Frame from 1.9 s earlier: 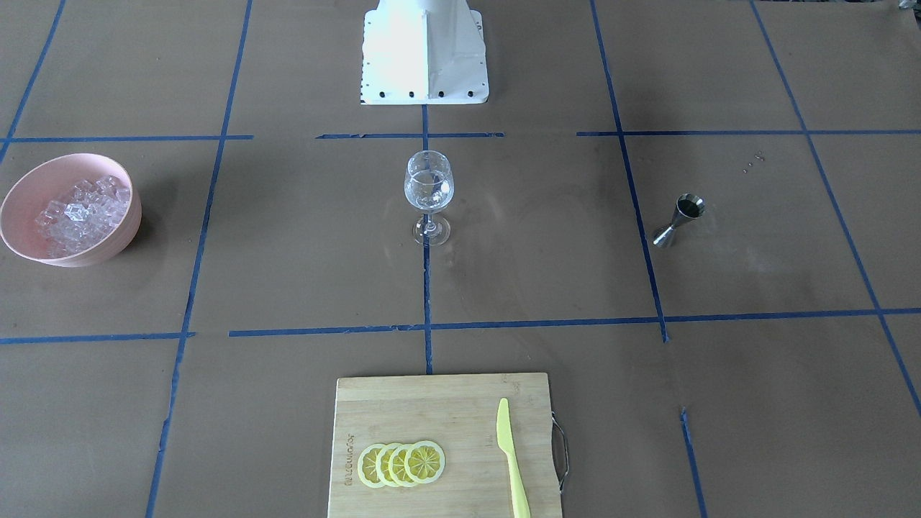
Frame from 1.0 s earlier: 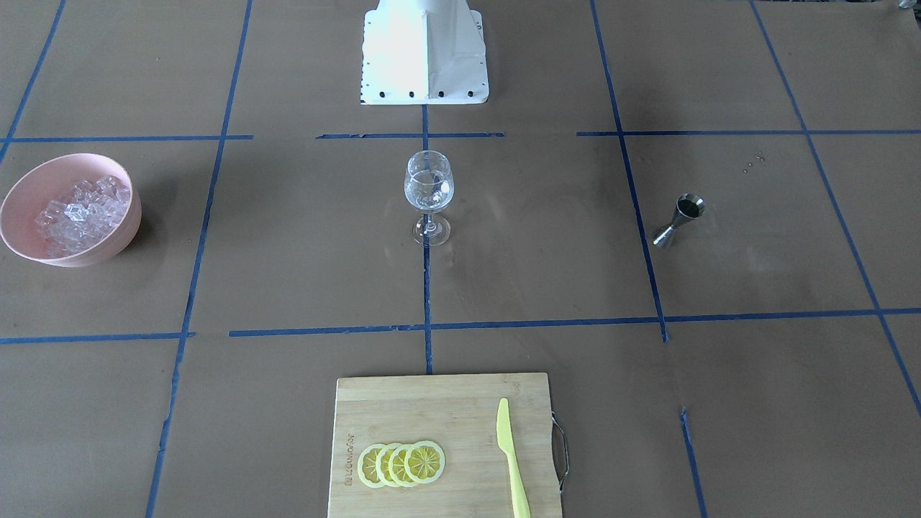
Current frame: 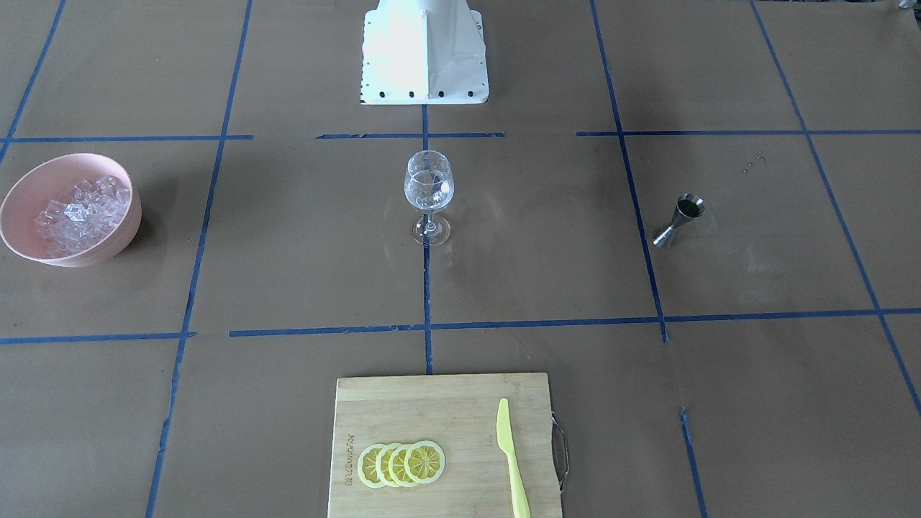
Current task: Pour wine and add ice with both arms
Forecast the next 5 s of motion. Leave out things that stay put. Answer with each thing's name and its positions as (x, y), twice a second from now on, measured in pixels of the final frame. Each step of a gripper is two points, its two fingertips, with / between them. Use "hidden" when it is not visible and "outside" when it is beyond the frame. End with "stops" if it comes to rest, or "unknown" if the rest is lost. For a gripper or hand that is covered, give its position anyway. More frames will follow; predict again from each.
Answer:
robot's left gripper: outside outside outside/(892, 170) (845, 191)/(796, 171) (813, 185)/(764, 167) (760, 186)/(714, 173) (722, 183)/(675, 171) (694, 196)/(646, 190) (684, 205)/(636, 202) (702, 215)/(652, 213) (701, 225)/(652, 225)

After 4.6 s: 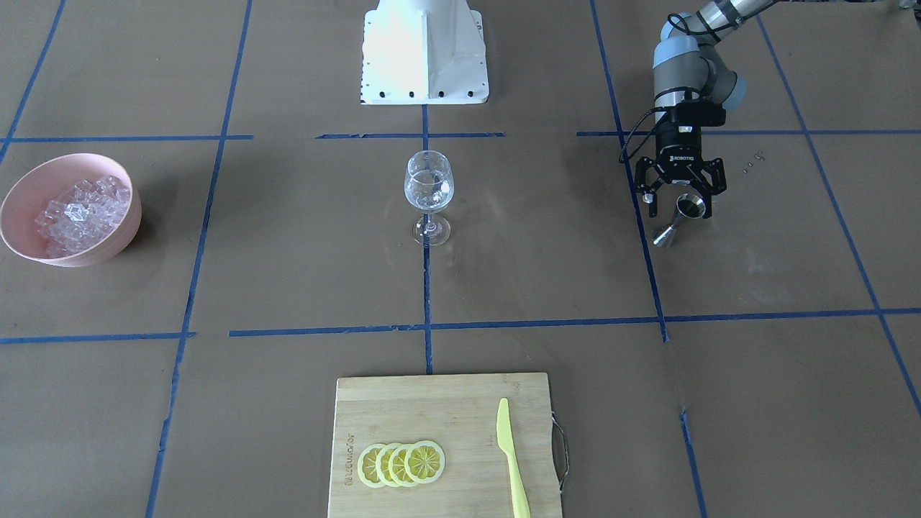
steel jigger: (679, 219) (679, 219) (679, 219) (679, 219) (680, 219) (680, 219) (680, 217) (668, 207) (642, 192) (616, 176) (578, 164)
robot's left gripper: (705, 218)/(656, 217) (701, 226)/(651, 226) (701, 231)/(653, 231) (692, 236)/(656, 236) (684, 239)/(661, 239) (682, 241)/(670, 240) (683, 240)/(672, 240) (675, 233)/(664, 232) (650, 217)/(637, 216) (621, 203)/(607, 201) (580, 191)/(566, 189)

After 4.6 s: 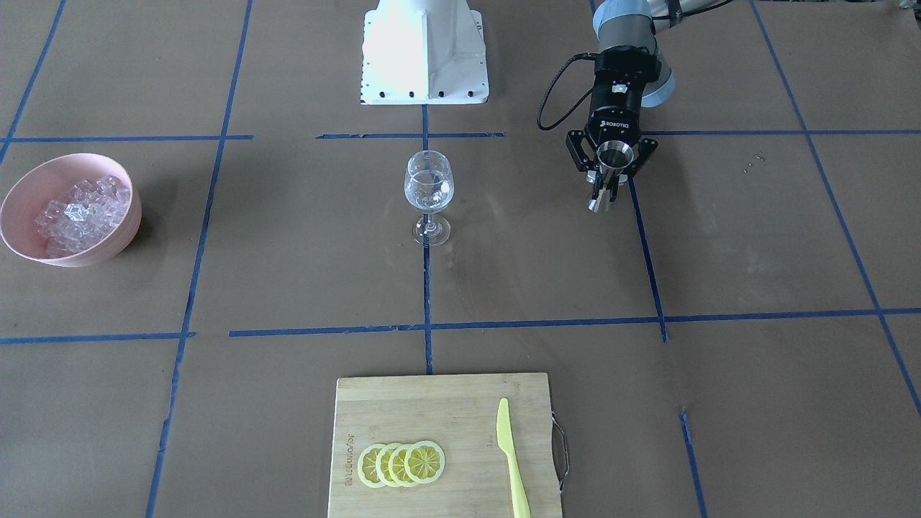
steel jigger: (609, 171) (566, 162) (527, 155) (499, 153) (482, 150) (472, 153) (474, 164) stops
robot's left gripper: (612, 200)/(598, 198) (564, 188)/(550, 185) (528, 184)/(514, 182) (505, 181)/(493, 181) (478, 178)/(468, 176) (474, 179)/(465, 178) (480, 191)/(473, 189) (473, 191)/(468, 190) (475, 192)/(471, 192) stops

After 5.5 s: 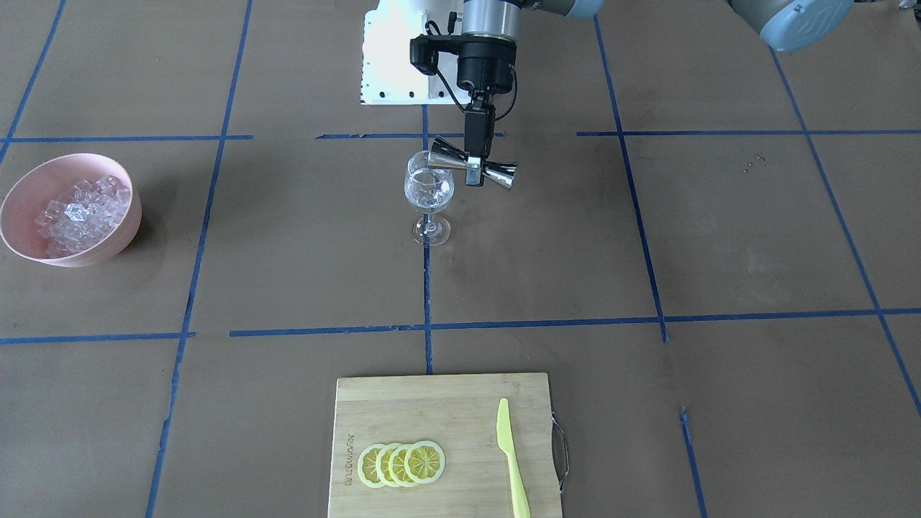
steel jigger: (471, 163) (473, 164) (546, 164) (626, 163) (696, 164) (719, 175) (741, 186) (721, 193) (714, 198) stops
robot's left gripper: (475, 188)/(477, 188) (477, 189)/(476, 189) (507, 195)/(502, 194) (606, 197)/(595, 196) (705, 192)/(691, 190) (736, 204)/(723, 201) (738, 210)/(726, 207) (719, 218)/(708, 215) (711, 223)/(699, 220) (717, 226)/(706, 224) (708, 224)/(697, 222)

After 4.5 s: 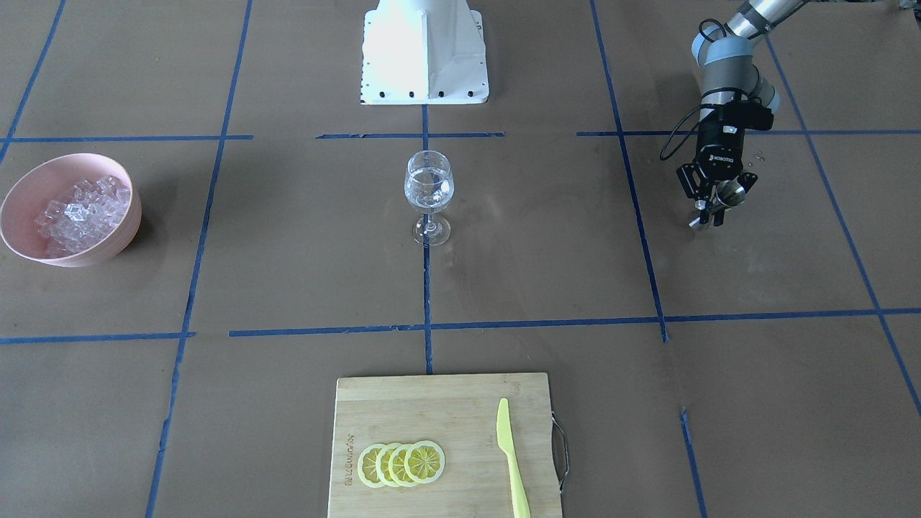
steel jigger: (719, 201) (714, 200) (708, 199) (703, 199) stops
robot's left gripper: (717, 226)/(706, 224) (708, 224)/(696, 222) (703, 223)/(692, 221) (701, 222)/(690, 220) (699, 222)/(688, 220) (698, 222)/(687, 220) (698, 223)/(684, 220) (707, 222)/(673, 215) (707, 217)/(660, 206) (714, 206)/(669, 193) (727, 185)/(682, 169)

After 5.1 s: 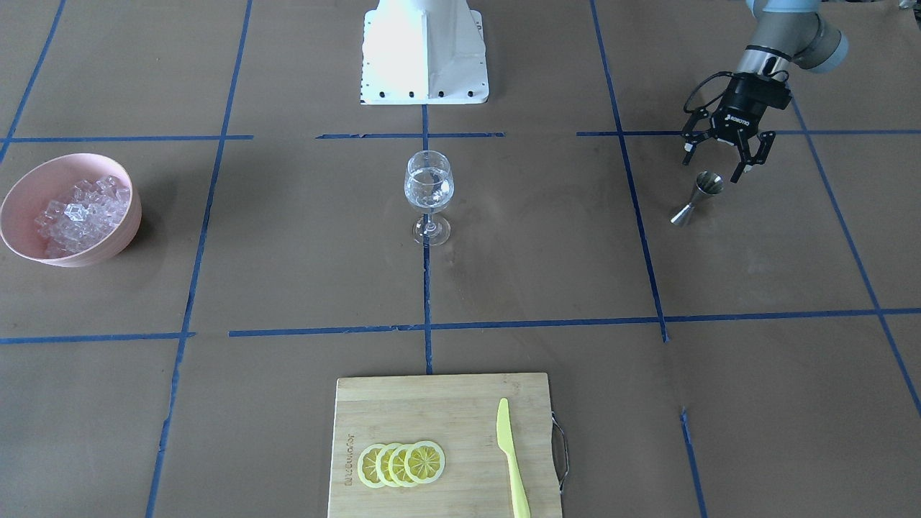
clear ice cube: (78, 210) (78, 210) (78, 210) (78, 210) (78, 210) (111, 207) (148, 203) (201, 195) (332, 165) (428, 147) (428, 163)
robot's left gripper: (730, 183)/(686, 167) (774, 179)/(729, 161) (825, 175)/(779, 156) (842, 167)/(796, 147) stops
robot's right gripper: outside (11, 195)/outside (71, 191)/(18, 201) (87, 199)/(33, 208) (96, 207)/(49, 214) (90, 215)/(73, 218) (101, 205)/(86, 208) (206, 199)/(193, 200) (379, 156)/(367, 155) (438, 140)/(425, 139) (437, 147)/(425, 146)

